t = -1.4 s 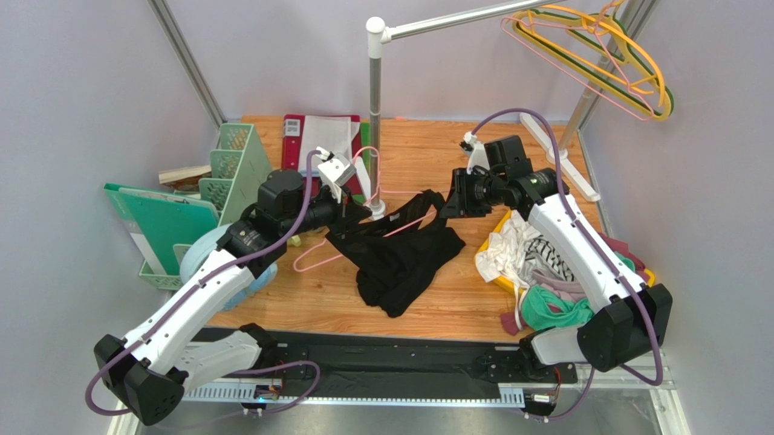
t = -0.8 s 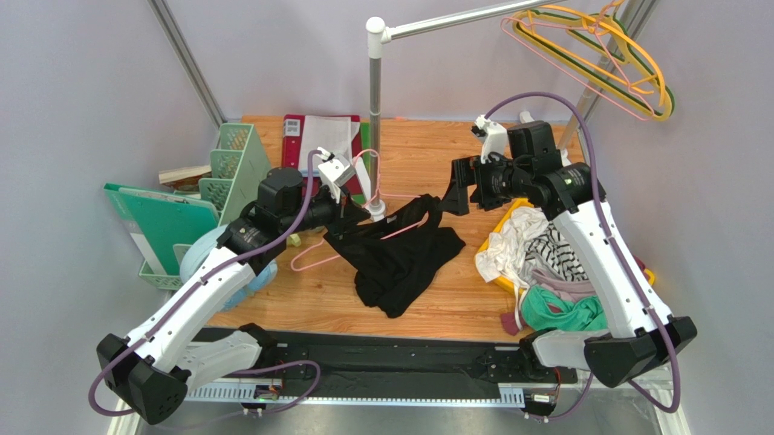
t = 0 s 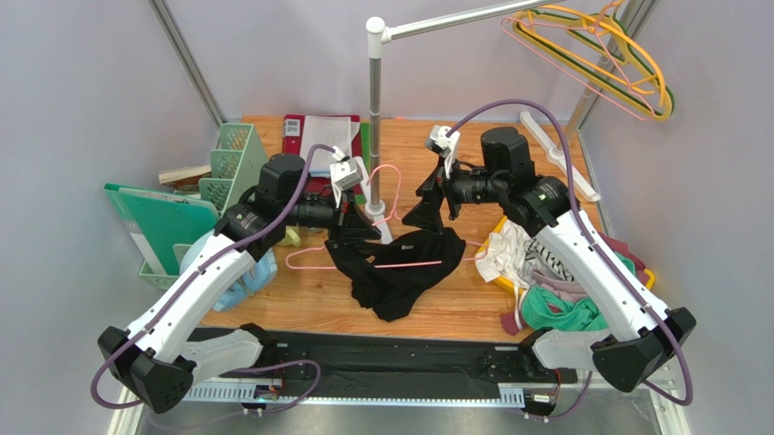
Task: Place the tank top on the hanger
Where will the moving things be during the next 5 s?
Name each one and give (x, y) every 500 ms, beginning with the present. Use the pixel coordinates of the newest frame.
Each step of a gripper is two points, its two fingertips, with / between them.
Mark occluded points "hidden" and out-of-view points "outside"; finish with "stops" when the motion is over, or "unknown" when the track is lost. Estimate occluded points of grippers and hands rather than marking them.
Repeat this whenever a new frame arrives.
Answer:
black tank top: (395, 269) (394, 269) (393, 273) (404, 270) (429, 263) (461, 228) (459, 172) (435, 153) (410, 154) (414, 158) (416, 160)
pink wire hanger: (387, 236) (386, 234) (388, 238) (407, 230) (452, 215) (492, 175) (482, 114) (447, 95) (408, 95) (413, 101) (417, 103)
robot's left gripper: (381, 235)/(381, 235) (380, 234)/(380, 234) (376, 224)/(380, 232) (366, 196)/(386, 218) (331, 174)/(361, 187) (325, 182)/(355, 193) (320, 190)/(350, 201) (314, 194)/(345, 205) (310, 198)/(341, 209) (307, 200)/(339, 211) (303, 201)/(336, 211)
robot's right gripper: (403, 220)/(415, 194) (399, 234)/(401, 223) (400, 230)/(400, 230) (420, 223)/(420, 223) (467, 212)/(467, 212) (512, 161)/(512, 161) (493, 99)/(493, 99) (462, 74)/(462, 74) (420, 84)/(420, 84) (418, 95)/(424, 91) (414, 110)/(453, 88)

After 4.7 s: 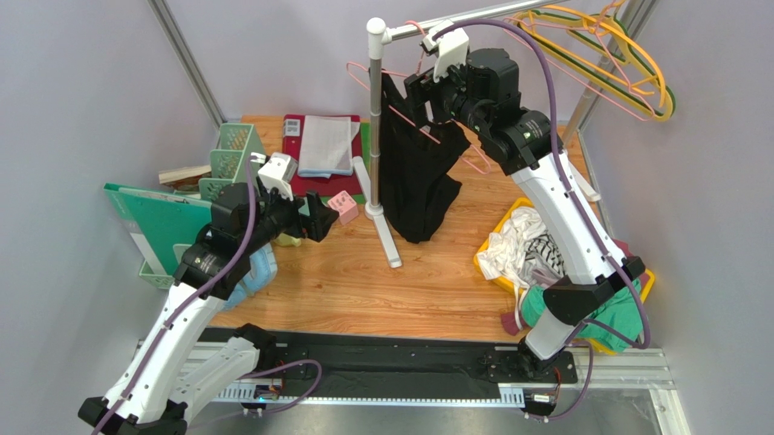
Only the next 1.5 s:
robot's left gripper: (305, 201)/(337, 212) (302, 200)/(335, 210) (293, 196)/(328, 202) (279, 199)/(315, 200)
robot's right gripper: (408, 100)/(440, 81) (425, 122)/(465, 100) (472, 163)/(515, 151) (499, 199)/(537, 203)

